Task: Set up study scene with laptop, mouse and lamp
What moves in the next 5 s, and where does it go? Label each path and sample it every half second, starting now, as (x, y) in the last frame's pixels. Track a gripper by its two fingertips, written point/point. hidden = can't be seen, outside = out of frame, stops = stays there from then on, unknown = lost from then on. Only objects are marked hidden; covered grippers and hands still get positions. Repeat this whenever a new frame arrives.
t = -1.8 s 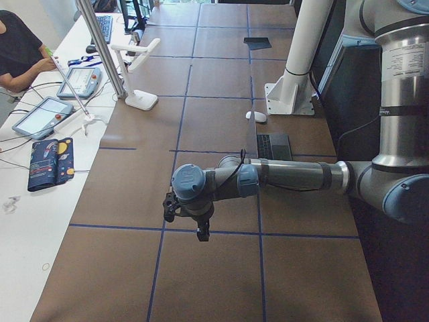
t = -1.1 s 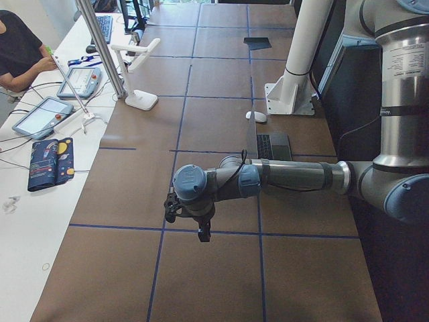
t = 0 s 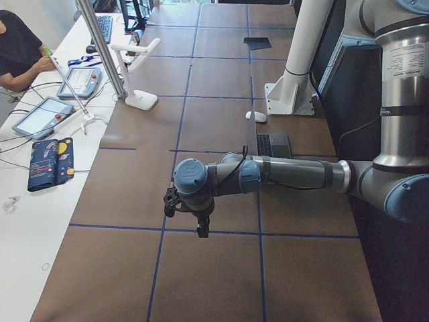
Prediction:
grey open laptop: (270, 156) (270, 156) (270, 156) (270, 156) (270, 156) (270, 156) (270, 156) (270, 156) (270, 156) (269, 156) (262, 158)
robot's left gripper: (207, 231)/(208, 206) (205, 226)/(207, 201) (206, 215)/(209, 191) (214, 188)/(217, 166) (233, 156)/(228, 136) (251, 138)/(238, 124) (261, 130)/(243, 122) (265, 127)/(247, 122) (267, 132)/(250, 128) (263, 135)/(254, 133) (248, 130)/(246, 130)

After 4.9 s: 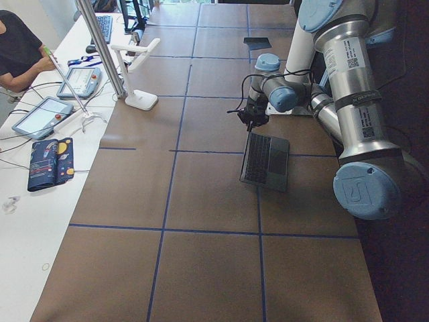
grey open laptop: (264, 159) (245, 152) (227, 145) (218, 129) (210, 112) (202, 97) (200, 97) (198, 96) stops
robot's left gripper: (249, 131)/(248, 131) (233, 126)/(232, 126) (215, 114)/(214, 114) (193, 99)/(192, 99) (191, 83)/(190, 82) (189, 70)/(188, 70) (185, 72)/(185, 72) (183, 73)/(182, 73) (185, 70)/(180, 69) (188, 69)/(179, 65) (199, 71)/(190, 66)

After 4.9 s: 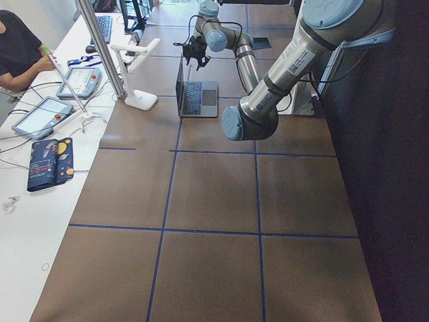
black mouse pad: (257, 43) (257, 43) (257, 43) (257, 43) (257, 43) (257, 43) (257, 43) (256, 43) (252, 44) (249, 45) (238, 49)
robot's left gripper: (197, 71)/(188, 66) (215, 78)/(203, 71) (233, 91)/(222, 80) (246, 100)/(237, 88) (250, 107)/(244, 95) (252, 113)/(249, 99) (256, 112)/(253, 99) stops
robot's right gripper: (222, 6)/(219, 1) (221, 16)/(220, 11) (231, 23)/(231, 18) (242, 27)/(242, 23) (246, 35)/(246, 29) (249, 41)/(249, 35) (251, 44)/(251, 39) (251, 43)/(251, 39) (252, 40)/(252, 40) (249, 39)/(249, 39) (233, 44)/(233, 44)

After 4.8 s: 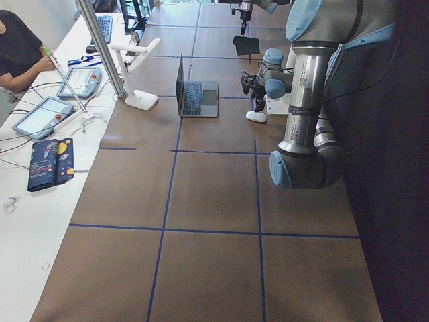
black mouse pad: (247, 45) (229, 53) (211, 60) (200, 65) (198, 67) stops
robot's left gripper: (256, 112)/(253, 98) (254, 111)/(251, 98) (254, 112)/(251, 99) (253, 114)/(252, 102) (253, 116)/(254, 104) (253, 121)/(257, 111) (253, 118)/(258, 108) (253, 120)/(259, 110) stops
robot's right gripper: (242, 41)/(242, 41) (222, 48)/(222, 48) (204, 55)/(204, 55) (193, 60)/(193, 60) (191, 61)/(193, 61) (187, 49)/(191, 49) (187, 42)/(191, 41) stops

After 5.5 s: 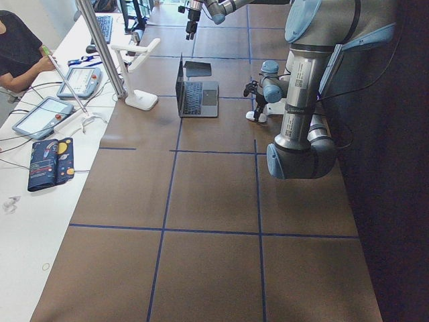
white computer mouse: (256, 117) (255, 113) (248, 103) (236, 87) (225, 73) (215, 68) (204, 64) (200, 63) (200, 64) stops
robot's left gripper: (256, 121)/(261, 113) (256, 120)/(260, 113) (252, 108)/(255, 100) (241, 92)/(243, 85) (226, 78)/(229, 71) (214, 69)/(216, 62) (207, 68)/(208, 62) (203, 68)/(204, 62) (202, 69)/(203, 63) (202, 70)/(203, 63) (202, 69)/(204, 60)
robot's right gripper: (188, 41)/(191, 41) (189, 41)/(193, 40) (191, 36)/(195, 35) (194, 29)/(197, 29) (197, 27)/(200, 26) stops

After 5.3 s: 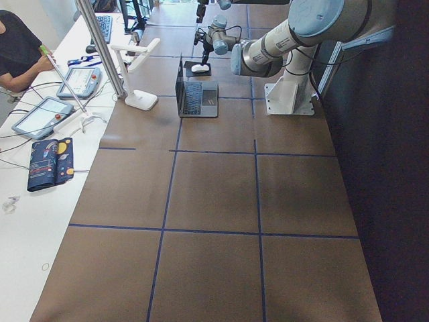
robot's left gripper: (203, 66)/(204, 56) (208, 67)/(210, 56) (213, 74)/(215, 62) (213, 85)/(216, 72) (201, 106)/(206, 92) (182, 145)/(191, 132) (168, 193)/(182, 179) (197, 235)/(204, 211) (210, 248)/(214, 223) (208, 243)/(211, 218) (204, 242)/(208, 216)
robot's right gripper: (198, 24)/(201, 24) (198, 24)/(201, 23) (197, 22)/(200, 22) (195, 17)/(198, 17) (194, 10)/(196, 9) (200, 7)/(199, 4) (207, 6)/(205, 2) (211, 6)/(210, 2) (218, 8)/(216, 4) (221, 9)/(218, 5) (223, 4)/outside

